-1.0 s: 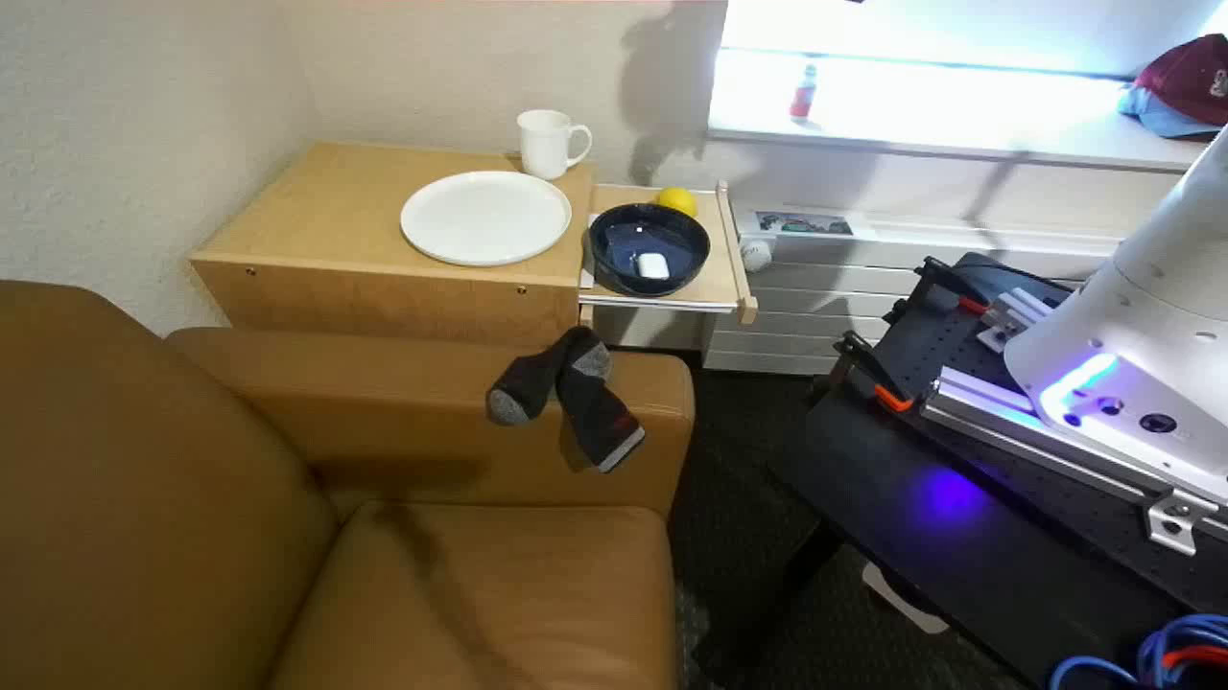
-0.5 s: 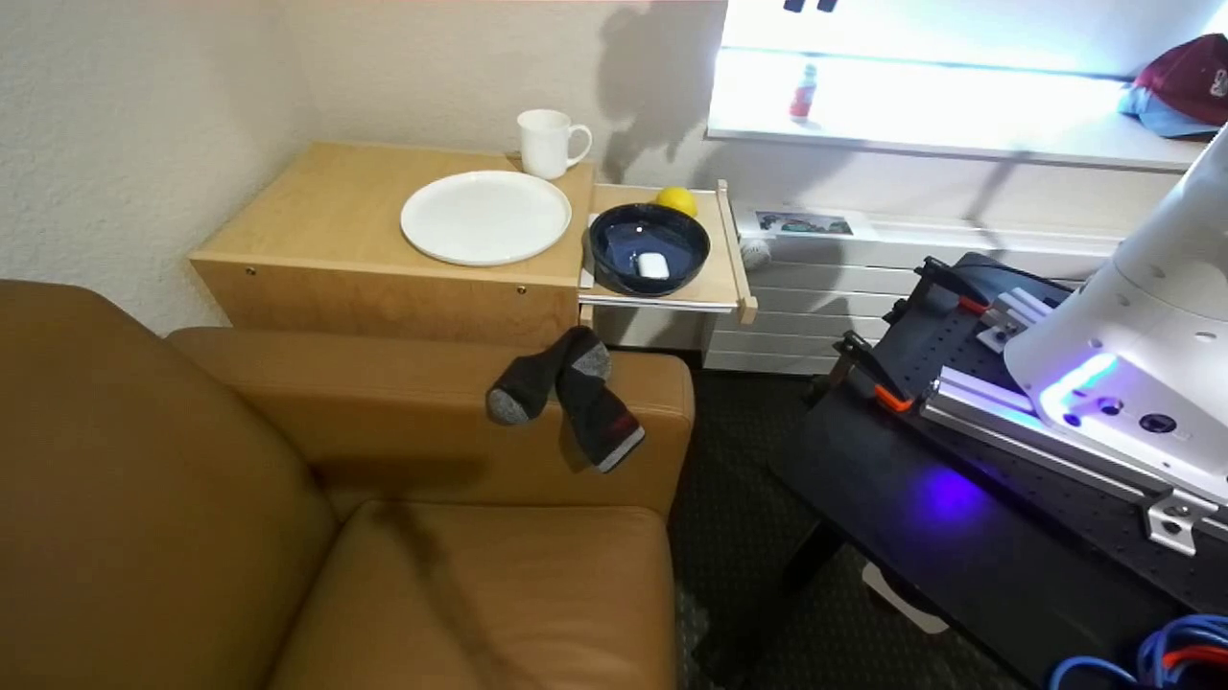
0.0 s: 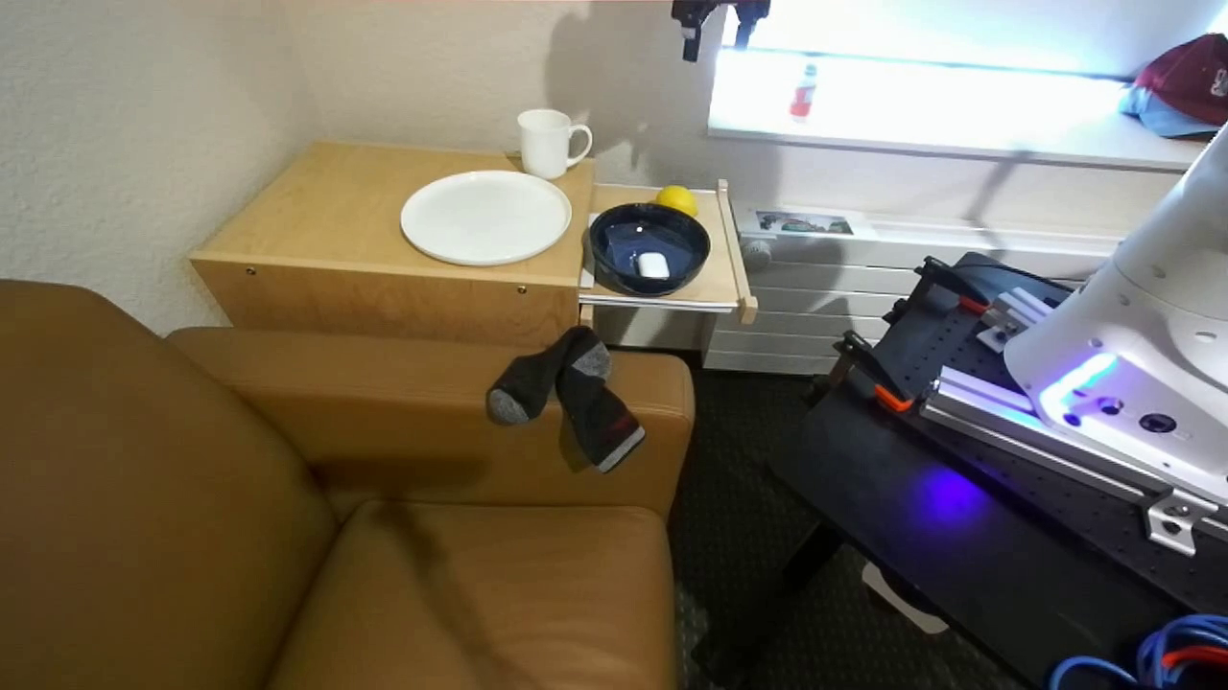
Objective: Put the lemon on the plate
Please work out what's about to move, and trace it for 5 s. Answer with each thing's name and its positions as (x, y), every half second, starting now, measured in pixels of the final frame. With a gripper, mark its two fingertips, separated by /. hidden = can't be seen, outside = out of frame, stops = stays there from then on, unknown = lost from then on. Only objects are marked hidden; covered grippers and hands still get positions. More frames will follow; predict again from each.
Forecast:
yellow lemon: (675, 203) (675, 203) (675, 203) (675, 203) (676, 203) (677, 203) (672, 197) (631, 151) (589, 106) (555, 80) (543, 131)
gripper: (737, 56)/(693, 61) (709, 80)/(666, 84) (703, 163)/(657, 168) (687, 181)/(640, 181) (693, 186)/(645, 186) (703, 203)/(655, 204) (697, 208)/(660, 209) (670, 166)/(635, 161) (605, 83)/(566, 74) (584, 82)/(543, 73) (564, 133)/(526, 143)

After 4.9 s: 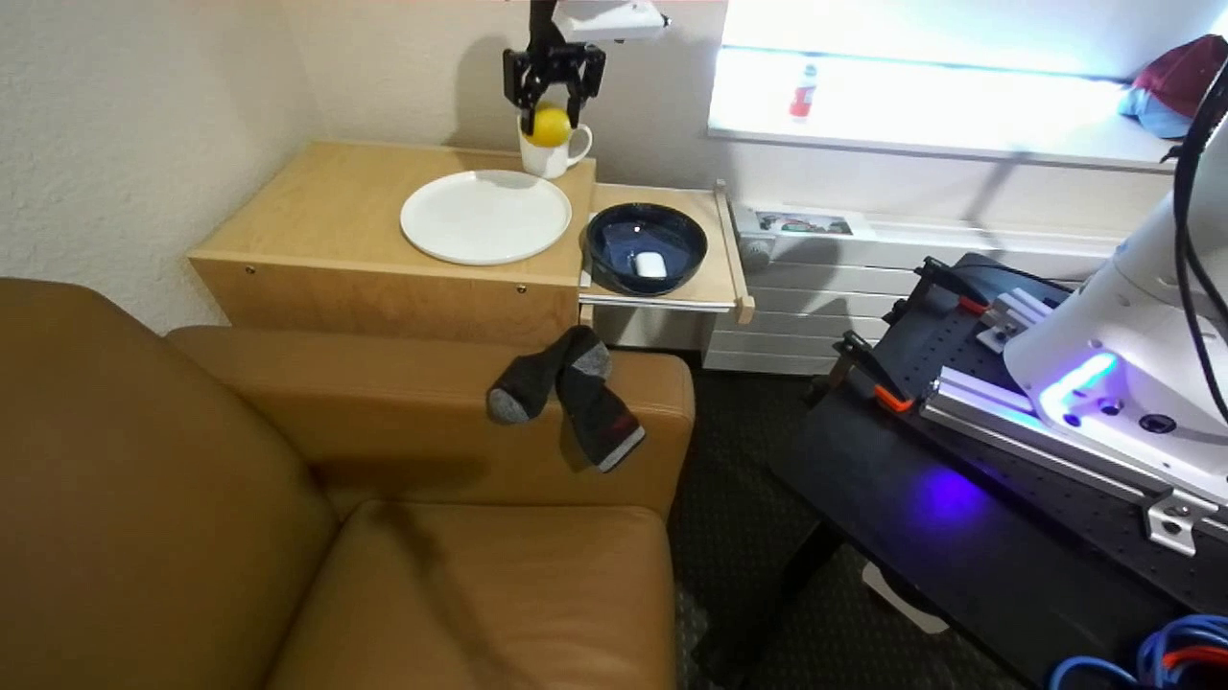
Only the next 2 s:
yellow lemon: (547, 126) (518, 160) (510, 185) (500, 200) (491, 204)
gripper: (569, 126)/(530, 133) (534, 161)/(499, 177) (532, 174)/(497, 190) (521, 198)/(487, 214) (515, 199)/(471, 218)

